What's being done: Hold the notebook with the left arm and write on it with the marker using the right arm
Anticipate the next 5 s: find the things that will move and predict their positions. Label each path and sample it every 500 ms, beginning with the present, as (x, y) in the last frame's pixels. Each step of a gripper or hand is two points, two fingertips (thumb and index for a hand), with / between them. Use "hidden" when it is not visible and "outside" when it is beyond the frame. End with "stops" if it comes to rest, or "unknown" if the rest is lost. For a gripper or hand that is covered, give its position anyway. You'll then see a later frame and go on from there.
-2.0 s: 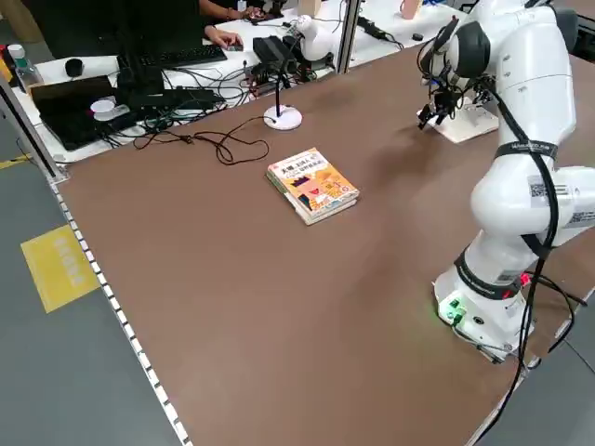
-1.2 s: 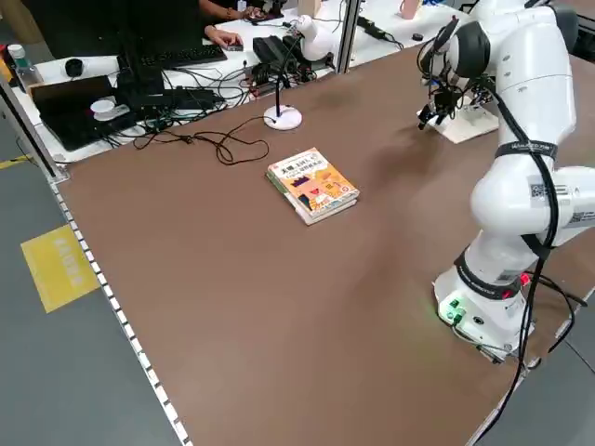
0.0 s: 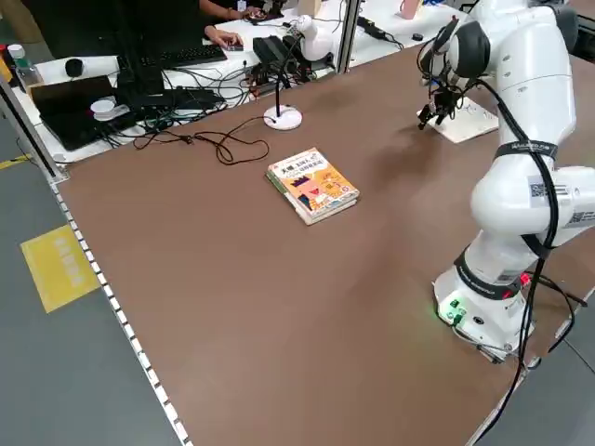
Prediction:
robot gripper: (421, 128)/(438, 124) (420, 127)/(437, 122) (418, 121)/(436, 116) (414, 106)/(433, 102) (410, 92)/(431, 88) (400, 75)/(422, 71) (384, 60)/(408, 56) (377, 52)/(401, 49) (370, 44)/(395, 41) (362, 38)/(388, 36) (354, 35)/(381, 32)
human hand on the right: (257, 15)/(263, 17) (257, 15)/(263, 17) (257, 15)/(263, 17) (257, 15)/(263, 17) (257, 15)/(263, 17) (257, 15)/(263, 17) (258, 14)/(265, 15) (261, 11)/(268, 11) (264, 7)/(272, 7) (266, 6)/(274, 5) outside

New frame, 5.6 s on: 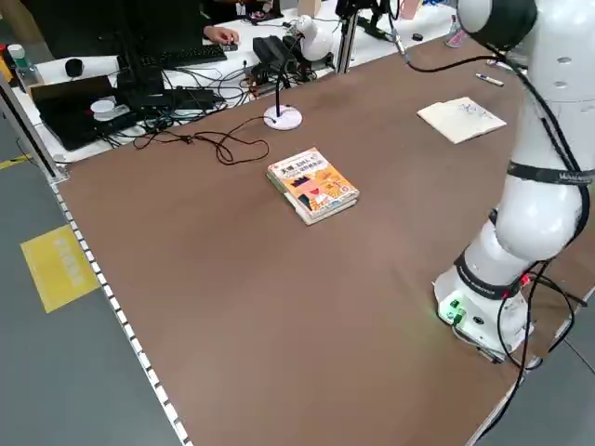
robot gripper: (344, 31)/(373, 28) (335, 21)/(365, 20) outside outside outside outside outside outside outside outside outside

